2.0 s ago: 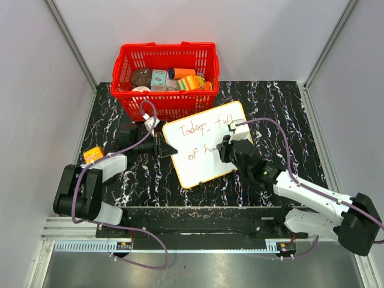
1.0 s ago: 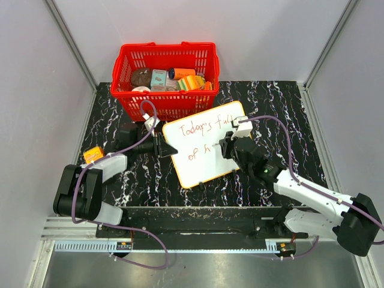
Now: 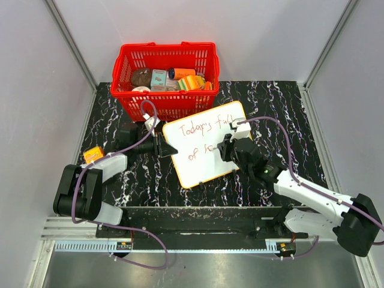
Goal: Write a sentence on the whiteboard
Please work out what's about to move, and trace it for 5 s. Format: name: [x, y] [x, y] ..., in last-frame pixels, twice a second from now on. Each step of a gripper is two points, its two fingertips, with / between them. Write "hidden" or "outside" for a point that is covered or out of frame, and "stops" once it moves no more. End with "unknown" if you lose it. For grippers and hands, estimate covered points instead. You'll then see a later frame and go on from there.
red whiteboard marker: [225, 146] [226, 144] [227, 142] [228, 139] [229, 142] [230, 149] [231, 152] [229, 144] [229, 141] stops
robot's right gripper: [219, 144]/[221, 144] [220, 143]/[222, 143] [219, 139]/[222, 138] [222, 137]/[224, 136] [222, 140]/[225, 140] [224, 147]/[226, 146] [226, 151]/[229, 151] [222, 142]/[224, 141] [222, 140]/[225, 139] [224, 138]/[227, 138] [225, 139]/[228, 139]

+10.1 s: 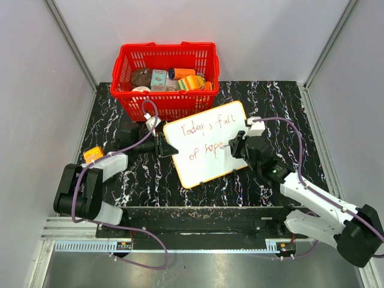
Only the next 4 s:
red whiteboard marker: [236, 143] [239, 143] [244, 139] [245, 142] [241, 151] [233, 173] [229, 192] [226, 189] [226, 188]
robot's left gripper: [177, 151]/[178, 151] [177, 151]/[178, 151] [177, 151]/[178, 151] [176, 150]/[179, 152] [168, 149]/[178, 155] [153, 144]/[167, 148] [144, 141]/[159, 142] stops
robot's right gripper: [230, 141]/[233, 141] [233, 141]/[236, 141] [241, 135]/[244, 135] [241, 139]/[244, 139] [241, 145]/[243, 145] [233, 170]/[234, 171] [231, 191]/[232, 193] [226, 185]/[235, 196] [224, 174]/[237, 183]

